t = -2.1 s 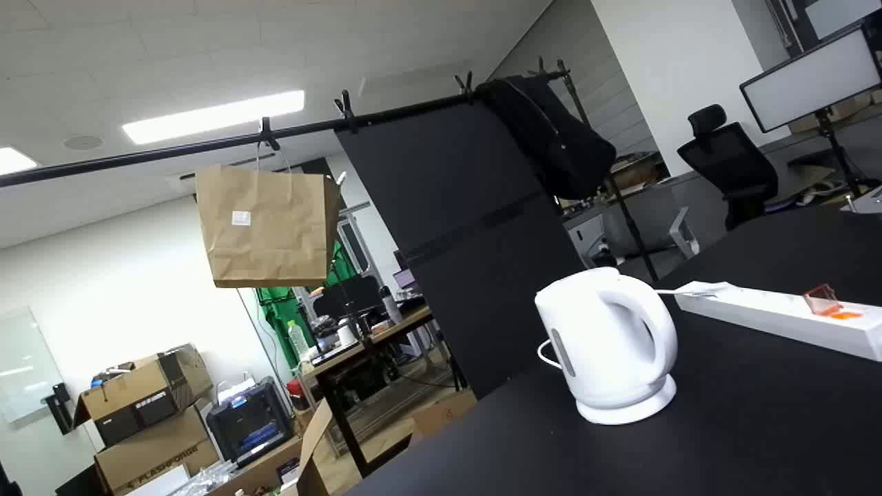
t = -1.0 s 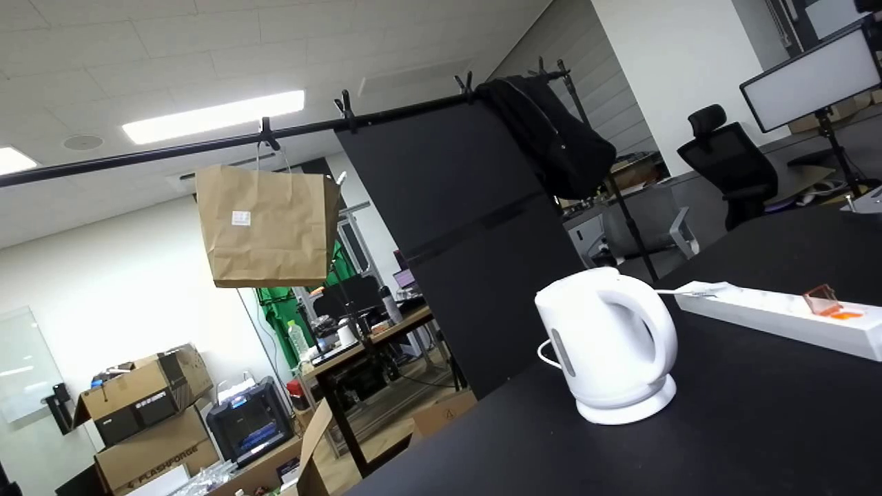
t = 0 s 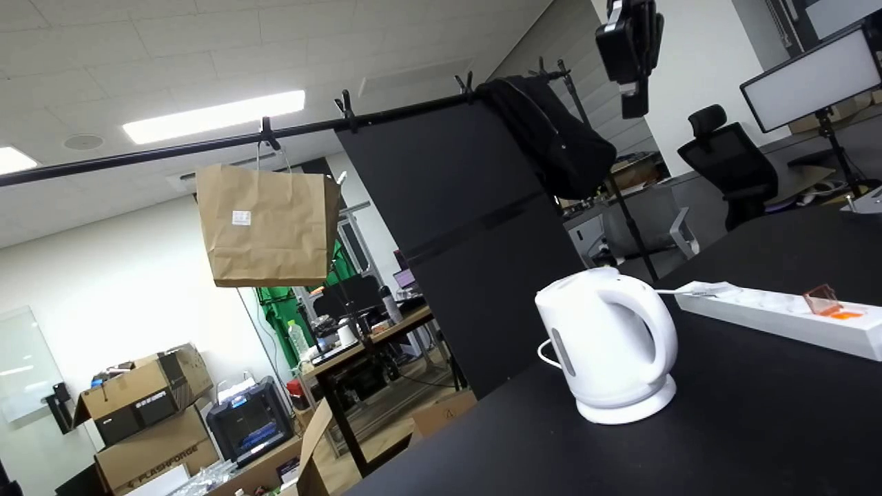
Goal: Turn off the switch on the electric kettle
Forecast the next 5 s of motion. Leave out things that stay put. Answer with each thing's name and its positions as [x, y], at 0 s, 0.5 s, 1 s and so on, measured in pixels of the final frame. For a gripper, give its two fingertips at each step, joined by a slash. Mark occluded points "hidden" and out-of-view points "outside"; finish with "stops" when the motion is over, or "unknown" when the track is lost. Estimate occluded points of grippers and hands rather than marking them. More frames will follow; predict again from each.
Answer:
gripper: [635, 113]/[633, 115] [614, 151]/[614, 151] [614, 151]/[614, 151] [636, 189]/[636, 189] [646, 239]/[646, 239] [644, 267]/[644, 267] [640, 277]/[639, 278] [646, 288]/[646, 288] [653, 292]/[652, 292] [647, 288]/[647, 289] [640, 284]/[640, 284]

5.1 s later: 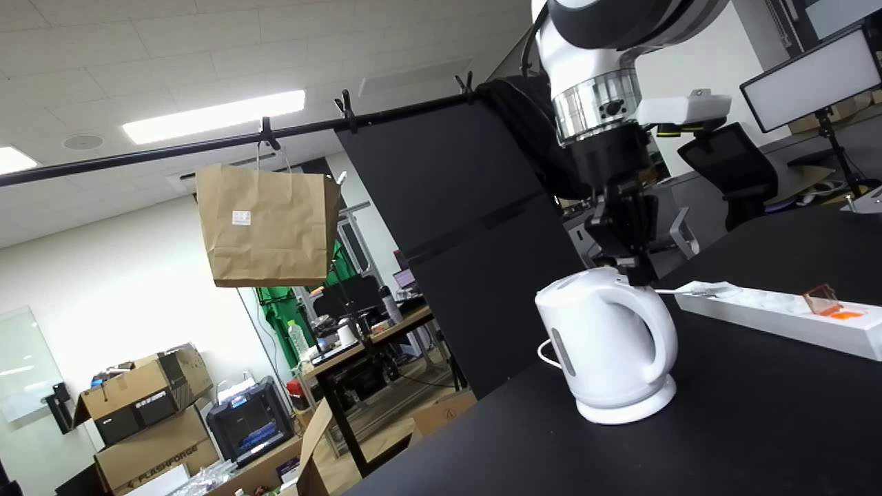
gripper: [642, 284]/[641, 284] [654, 290]/[654, 291] [659, 293]/[659, 294] [647, 287]/[647, 287] [636, 282]/[636, 282] [630, 278]/[630, 278] [634, 279]/[634, 279] [639, 281]/[638, 281] [645, 284]/[645, 284] stops

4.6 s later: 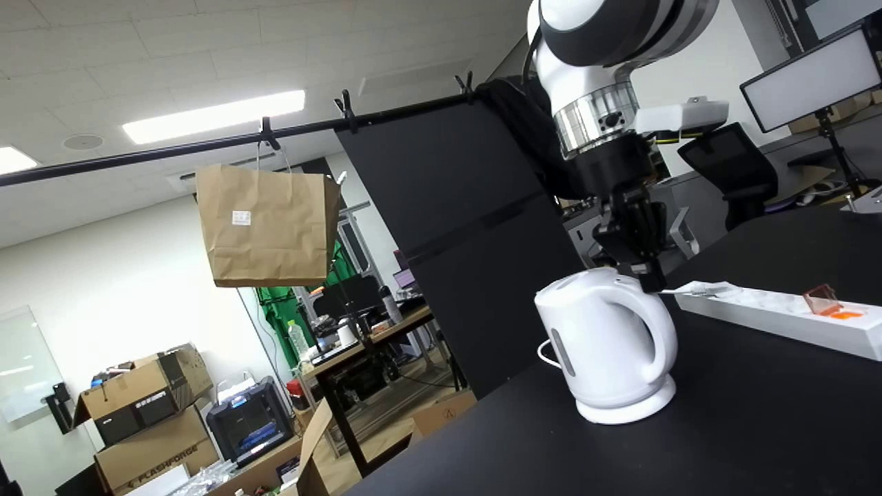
gripper: [656, 291]/[655, 291] [645, 285]/[645, 285] [630, 279]/[629, 280] [627, 278]/[627, 278] [632, 279]/[632, 279] [636, 281]/[636, 281] [639, 283]/[638, 283] [639, 283]/[639, 283] [635, 283]/[635, 283] [630, 284]/[630, 284] [624, 285]/[623, 286]

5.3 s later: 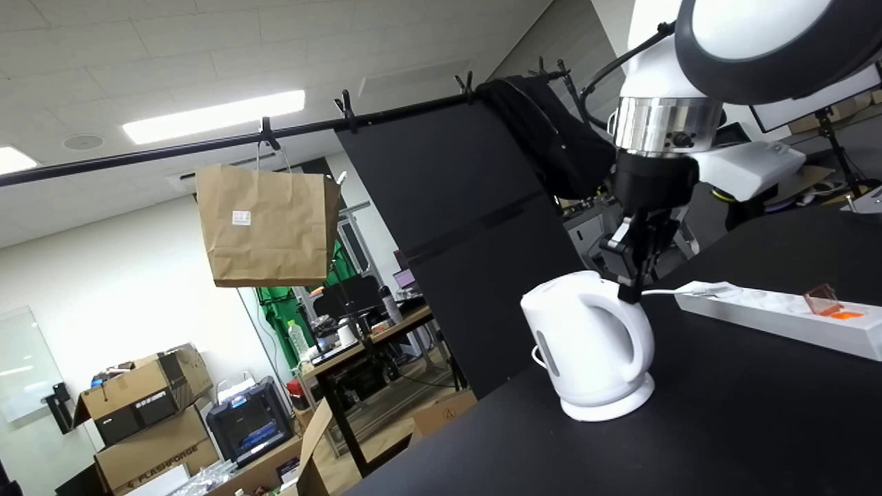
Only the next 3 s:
gripper: [628, 297]/[628, 298] [629, 302]/[628, 302] [639, 278]/[639, 279] [615, 217]/[615, 217] [623, 206]/[623, 206] [637, 198]/[619, 209] [645, 185]/[612, 205]

